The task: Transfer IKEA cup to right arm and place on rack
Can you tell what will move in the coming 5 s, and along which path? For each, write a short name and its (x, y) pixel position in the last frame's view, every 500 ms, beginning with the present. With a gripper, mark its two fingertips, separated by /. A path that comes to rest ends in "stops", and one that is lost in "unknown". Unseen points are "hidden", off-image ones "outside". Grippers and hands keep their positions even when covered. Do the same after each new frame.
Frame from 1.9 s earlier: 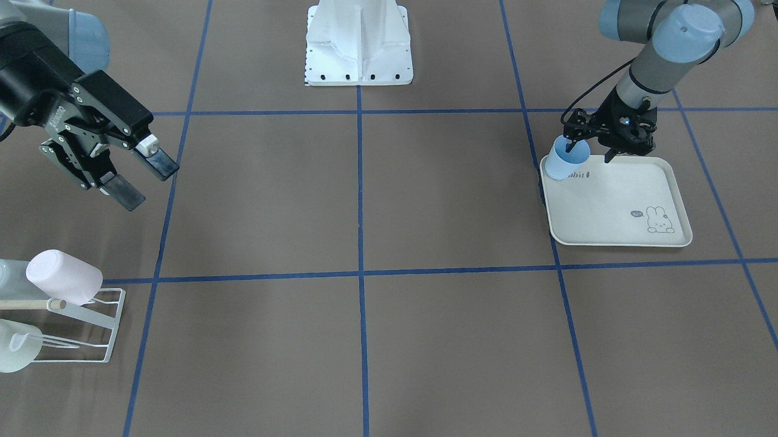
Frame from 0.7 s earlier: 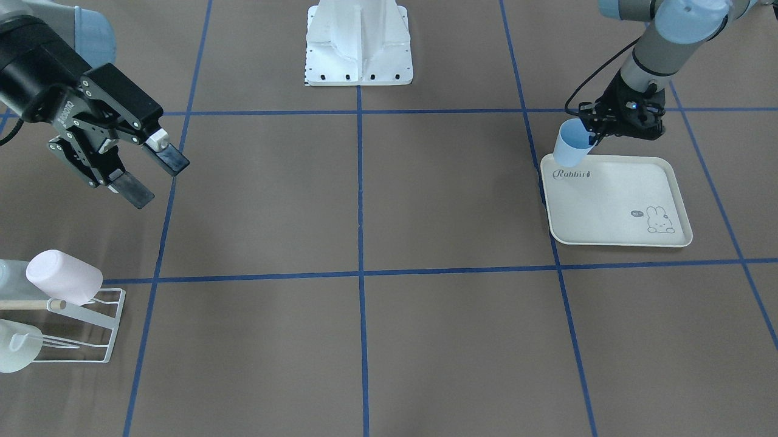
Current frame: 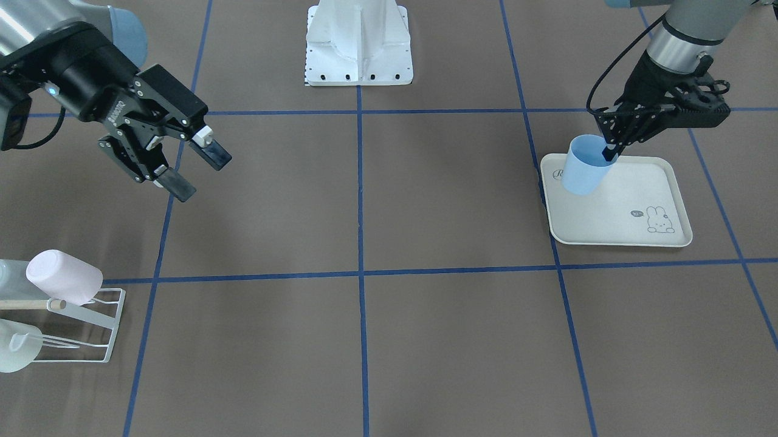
light blue plastic cup: (587, 165) (572, 174) (556, 183) (540, 188) (510, 158) (461, 137) (428, 131) (413, 138) (400, 135) (387, 132) (379, 129)
robot's left gripper: (608, 158)/(607, 158) (575, 173)/(574, 173) (550, 190)/(550, 190) (543, 181)/(543, 181) (501, 155)/(502, 154) (449, 131)/(450, 131) (421, 129)/(422, 129) (403, 139)/(404, 138) (390, 137)/(391, 137) (381, 132)/(382, 132) (376, 128)/(376, 127)
robot's right gripper: (225, 165)/(192, 195) (302, 152)/(272, 182) (334, 133)/(312, 167) (339, 129)/(320, 164) (364, 118)/(345, 155) (372, 106)/(362, 146) (372, 112)/(362, 150) (378, 111)/(363, 151) (377, 115)/(363, 154) stops

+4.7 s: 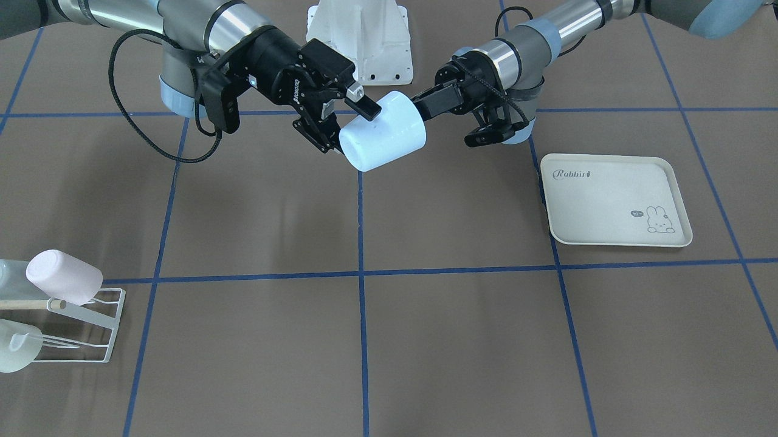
light blue plastic cup: (383, 131) (377, 128) (371, 124) (370, 119) (369, 116) (369, 115) (368, 114) (334, 134) (273, 170) (188, 225) (104, 280)
robot's left gripper: (380, 131)/(381, 131) (372, 126)/(373, 125) (369, 123)/(370, 122) (368, 119)/(369, 118) (366, 116)/(367, 116) (365, 114)/(366, 114) (360, 116)/(377, 110) (363, 111)/(394, 98) (392, 97)/(424, 74) (419, 117)/(443, 87) (436, 148)/(440, 117)
robot's right gripper: (376, 116)/(362, 156) (376, 117)/(361, 157) (375, 118)/(361, 158) (375, 120)/(361, 158) (376, 122)/(362, 158) (377, 126)/(366, 156) (379, 125)/(369, 153) (362, 134)/(353, 163) (278, 183)/(270, 212) (175, 265)/(154, 282) (88, 324)/(51, 327)

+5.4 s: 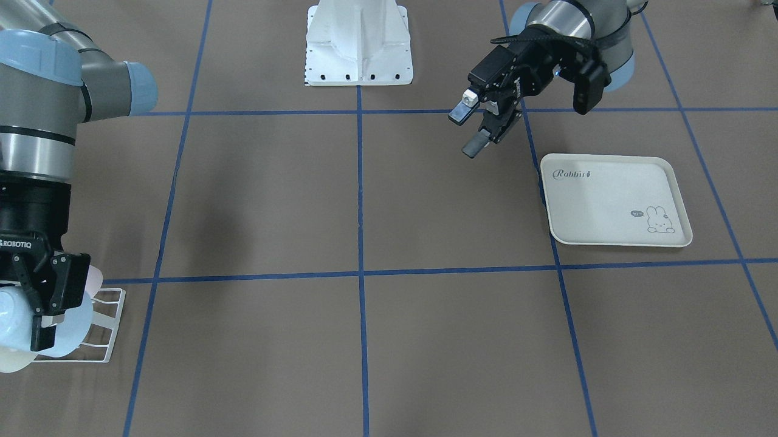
light blue plastic cup: (39, 323) (23, 333) (8, 344) (4, 348) (7, 349) (10, 351) (11, 350) (12, 348) (14, 345) (16, 342) (23, 342)
robot's left gripper: (465, 155)/(453, 124) (515, 161)/(485, 135) (552, 165)/(517, 142) stops
robot's right gripper: (43, 347)/outside (3, 359)/outside outside (2, 382)/outside (4, 383)/outside (10, 380)/outside (22, 374)/outside (18, 370)/outside (16, 367)/outside (22, 365)/outside (31, 363)/outside

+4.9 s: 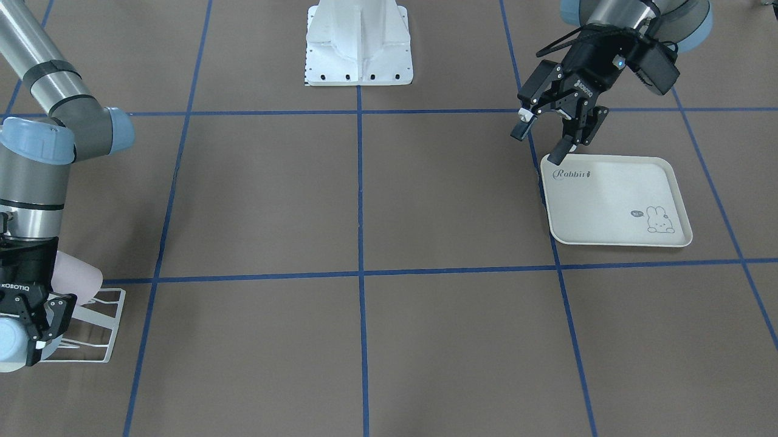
light blue plastic cup: (22, 341) (34, 345) (42, 349) stops
robot's left gripper: (550, 164)/(516, 141) (550, 164)/(516, 141) (550, 164)/(516, 141) (551, 161)/(517, 138) (589, 161)/(550, 138) (693, 170)/(641, 149) outside/(737, 171) outside outside outside outside
robot's right gripper: (30, 363)/outside (33, 362)/outside (50, 354)/outside (33, 347)/outside outside outside outside outside outside outside outside

